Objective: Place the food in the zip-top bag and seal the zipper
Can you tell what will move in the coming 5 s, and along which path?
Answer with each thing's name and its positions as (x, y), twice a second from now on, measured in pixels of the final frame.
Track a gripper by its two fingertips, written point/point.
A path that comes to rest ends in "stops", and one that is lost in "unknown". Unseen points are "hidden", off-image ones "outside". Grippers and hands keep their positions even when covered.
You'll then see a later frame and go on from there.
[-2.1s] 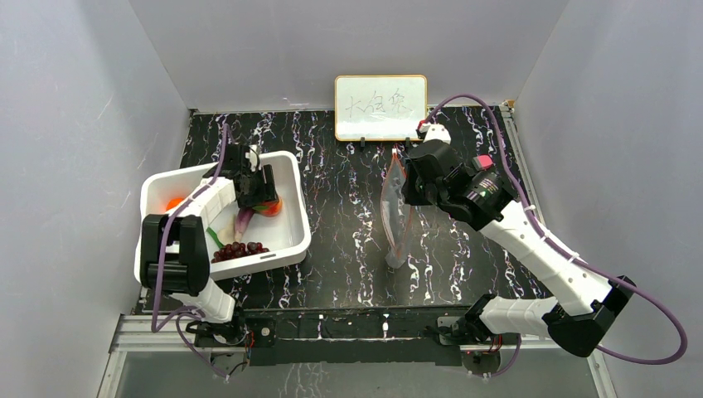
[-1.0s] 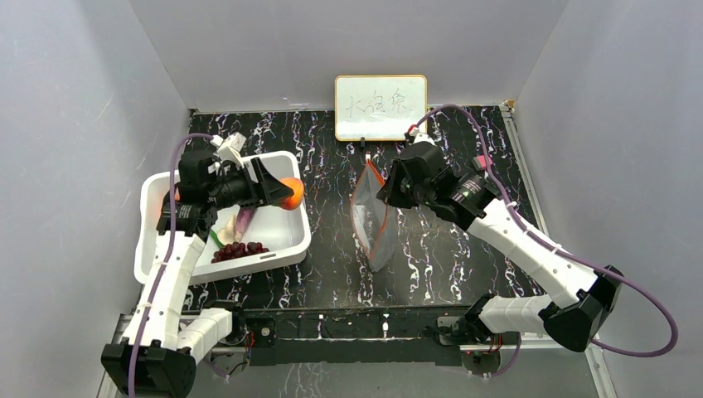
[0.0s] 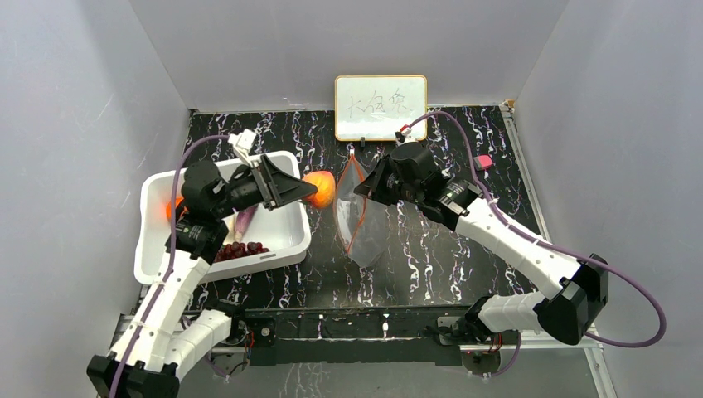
peach: (319, 189) (337, 194) (335, 201) (336, 207) (362, 234) (372, 244) (374, 239) (375, 231) stops
clear zip-top bag with orange zipper: (361, 211) (359, 212) (367, 212) (364, 213) (356, 213) (359, 212) (368, 208) (373, 202) stops
robot's left gripper: (312, 190)/(316, 188) (329, 195)/(336, 193) (325, 202)/(335, 199) (321, 204)/(335, 200) (316, 202)/(334, 197) (296, 187)/(322, 184) (251, 182)/(284, 178) (230, 192)/(256, 185) (232, 204)/(258, 197) (239, 200)/(264, 196) (248, 203)/(269, 200)
robot's right gripper: (357, 190)/(357, 190) (353, 189)/(353, 189) (350, 190)/(350, 190) (347, 191)/(347, 191) (348, 191)/(348, 191) (365, 189)/(365, 189) (378, 185)/(378, 185) (382, 183)/(382, 183) (383, 183)/(383, 183) (385, 182)/(385, 182) (389, 180)/(389, 180)

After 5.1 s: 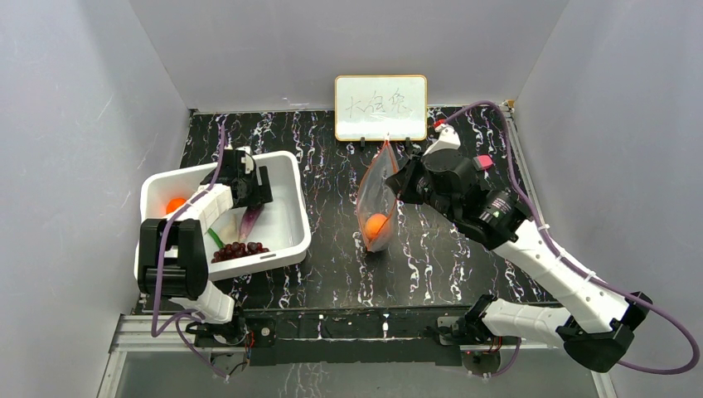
peach: (377, 227) (381, 225) (380, 225) (380, 226) (379, 231) (378, 238) (366, 238) (340, 237) (344, 232) (353, 233) (368, 231)
purple eggplant: (250, 219) (256, 219) (258, 221) (255, 221) (255, 214) (268, 194) (284, 162) (304, 153) (331, 169) (339, 190) (345, 216)
clear zip-top bag with orange zipper: (378, 199) (381, 197) (381, 197) (381, 197) (379, 201) (372, 208) (360, 208) (345, 206) (344, 203) (346, 204) (351, 203)
robot's left gripper: (247, 203)/(268, 199) (250, 205)/(269, 201) (258, 210)/(273, 207) (255, 208)/(267, 206) (254, 194)/(266, 191) (270, 176)/(280, 173) (280, 128)/(283, 124) (310, 130)/(311, 125) (332, 152)/(335, 150) (334, 166)/(338, 167) (331, 176)/(342, 177)
robot's right gripper: (389, 180)/(389, 180) (393, 180)/(393, 180) (393, 180)/(393, 180) (393, 180)/(393, 180) (389, 182)/(389, 182) (373, 190)/(373, 190) (357, 186)/(357, 186) stops

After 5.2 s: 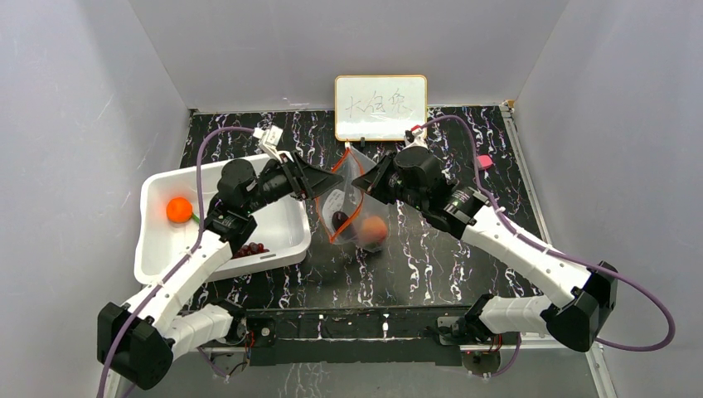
peach: (372, 230) (385, 229) (397, 229) (394, 230) (389, 232) (388, 226) (377, 219) (373, 217) (376, 216) stops
purple eggplant: (347, 224) (362, 225) (377, 226) (374, 229) (371, 232) (371, 230) (366, 225) stops
clear zip-top bag with orange zipper: (353, 202) (368, 202) (382, 201) (381, 204) (378, 206) (375, 202) (370, 196) stops
robot's left gripper: (331, 176)/(342, 178) (308, 174)/(327, 175) (254, 182)/(287, 175) (220, 195)/(253, 187) (198, 199)/(225, 188) (175, 209)/(200, 198) (165, 217)/(190, 207) (172, 214)/(195, 206) (176, 212)/(192, 207) (177, 200)/(184, 198) (167, 200)/(189, 194)
robot's right gripper: (355, 183)/(355, 183) (377, 178)/(377, 178) (392, 179)/(392, 179) (387, 185)/(387, 185) (383, 183)/(383, 183) (379, 174)/(379, 174) stops

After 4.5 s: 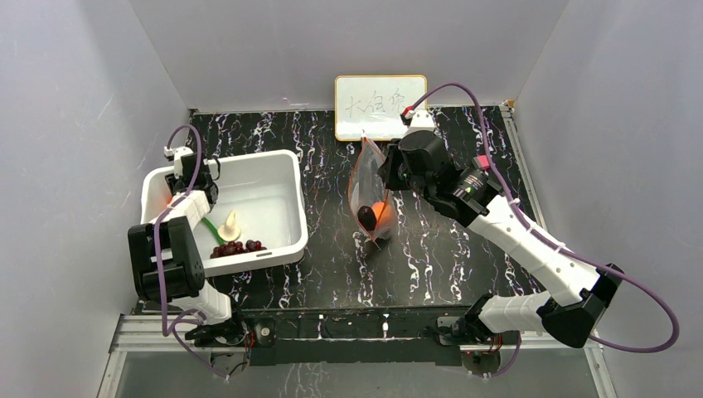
robot's left gripper: (177, 202)/(185, 200) (166, 199)/(189, 192) (171, 202)/(193, 200) (170, 198)/(193, 198) (176, 200)/(191, 200) (180, 197)/(188, 197) (171, 199)/(195, 198) (172, 207)/(196, 207) (175, 204)/(189, 205) (179, 205)/(191, 206) (190, 195)/(203, 194)

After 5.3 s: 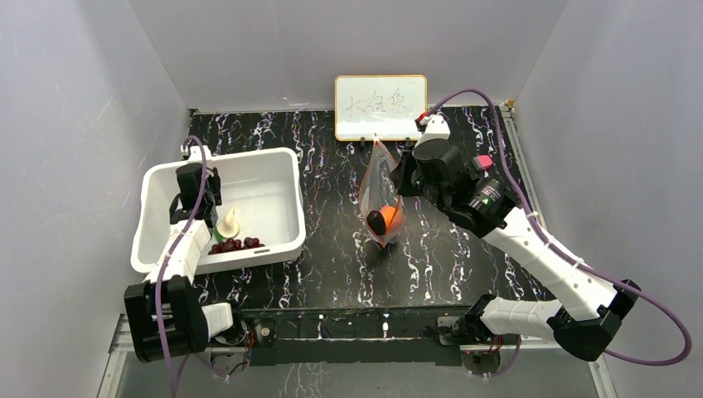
peach: (390, 218) (387, 219) (385, 220) (384, 223) (384, 224) (383, 223) (369, 217) (371, 218) (374, 220) (378, 222) (379, 229)
purple eggplant: (377, 225) (374, 228) (370, 227) (362, 221) (358, 218) (357, 217) (349, 218) (343, 221) (347, 221) (358, 220) (363, 229)
orange: hidden (215, 184) (239, 182) (268, 178) (293, 176) (316, 176) (334, 179) (352, 204) (364, 208) (370, 197) (375, 203)
clear zip-top bag with orange zipper: (381, 195) (379, 197) (375, 198) (370, 197) (367, 195) (364, 193) (356, 191) (350, 194) (354, 196) (364, 196) (370, 202)
robot's left gripper: (195, 193)/(207, 191) (209, 188)/(222, 186) (235, 186)/(245, 183) (264, 183)/(271, 180) (289, 179)/(293, 177) (314, 181)/(316, 179) (327, 188)/(329, 184) (329, 198)/(334, 190) (319, 183)/(329, 179) (295, 185)/(311, 183) (261, 201)/(285, 189)
robot's right gripper: (393, 174)/(393, 174) (390, 175)/(390, 175) (386, 175)/(386, 175) (377, 176)/(377, 176) (366, 169)/(366, 169) (359, 170)/(359, 170) (353, 170)/(353, 170) (348, 177)/(348, 177) (356, 178)/(356, 178) (373, 172)/(373, 172) (379, 176)/(379, 176)

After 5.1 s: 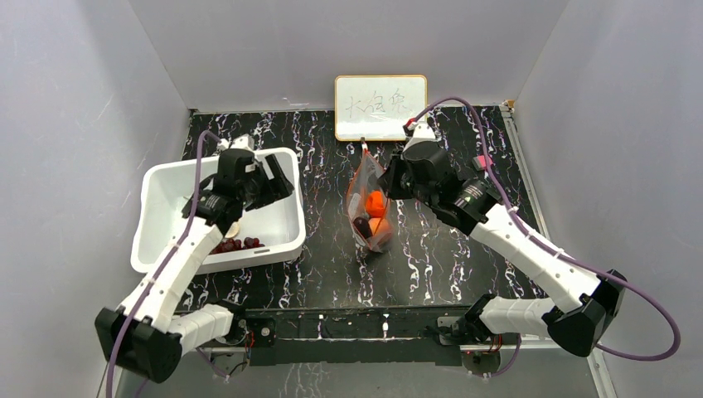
white plastic bin: (221, 210) (221, 210) (225, 201) (230, 198) (241, 193) stops
dark red grapes: (235, 246) (235, 246) (234, 237) (226, 235) (226, 224) stops
white garlic: (228, 224) (228, 224) (234, 216) hidden hidden hidden (255, 198) stops
green chili pepper: (209, 222) (209, 222) (217, 200) (229, 190) (243, 183) hidden (248, 181) stops
robot's left gripper: (269, 195)/(291, 187) (293, 195)/(304, 194) (305, 204)/(310, 205) (294, 220)/(297, 223) (288, 233)/(290, 236) (278, 201)/(298, 219) (250, 173)/(277, 178) (241, 166)/(255, 166) (247, 167)/(257, 168) (252, 175)/(257, 176) (253, 177)/(255, 177)
robot's right gripper: (380, 180)/(380, 180) (380, 179)/(380, 179) (381, 177)/(381, 177) (383, 178)/(383, 178) (385, 178)/(385, 178) (386, 177)/(386, 177) (389, 178)/(389, 178) (390, 179)/(390, 179) stops

